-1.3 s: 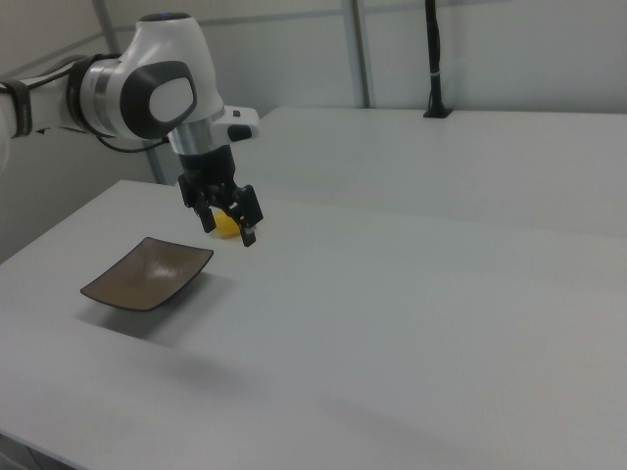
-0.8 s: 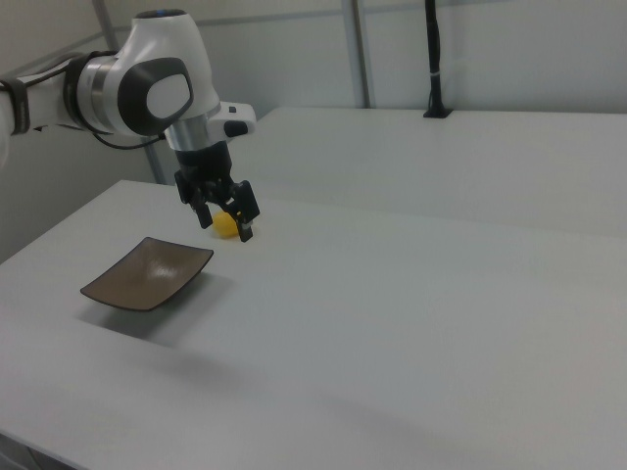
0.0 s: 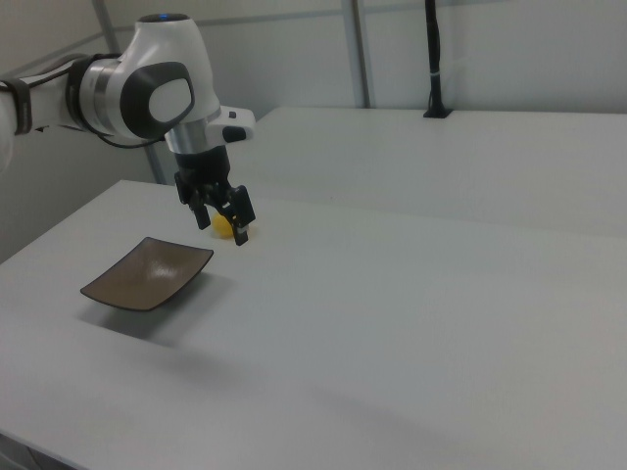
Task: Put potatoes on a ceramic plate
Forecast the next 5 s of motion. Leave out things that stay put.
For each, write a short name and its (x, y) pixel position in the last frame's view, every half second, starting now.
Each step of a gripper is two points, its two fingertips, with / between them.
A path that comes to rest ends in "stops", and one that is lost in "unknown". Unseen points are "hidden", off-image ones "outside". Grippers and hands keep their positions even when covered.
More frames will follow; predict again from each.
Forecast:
yellow potato: (230, 223) (230, 223) (230, 223) (230, 223) (230, 223) (230, 223) (231, 223) (232, 222) (229, 211) (221, 186) (203, 197)
gripper: (242, 242)/(208, 228) (242, 222)/(217, 203) (228, 212)/(213, 187) (231, 210)/(225, 180) (233, 228)/(229, 198) (235, 230)/(229, 200) (234, 227)/(226, 197) (234, 237)/(225, 210) (234, 230)/(227, 208) (223, 196)/(214, 173) (203, 198)/(194, 174)

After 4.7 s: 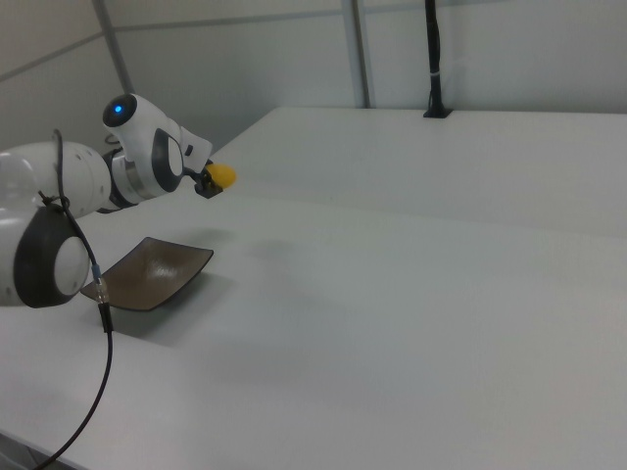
yellow potato: (218, 176) (195, 209) (171, 241) (150, 269) (147, 271) (144, 272) (140, 276) stops
gripper: (219, 191)/(211, 168) (191, 206)/(182, 183) (166, 235)/(155, 213) (165, 245)/(151, 217) (176, 246)/(160, 222) (190, 250)/(161, 236) (226, 251)/(191, 240) (240, 246)/(203, 233) (239, 242)/(200, 230) (232, 246)/(193, 234) (237, 246)/(198, 237)

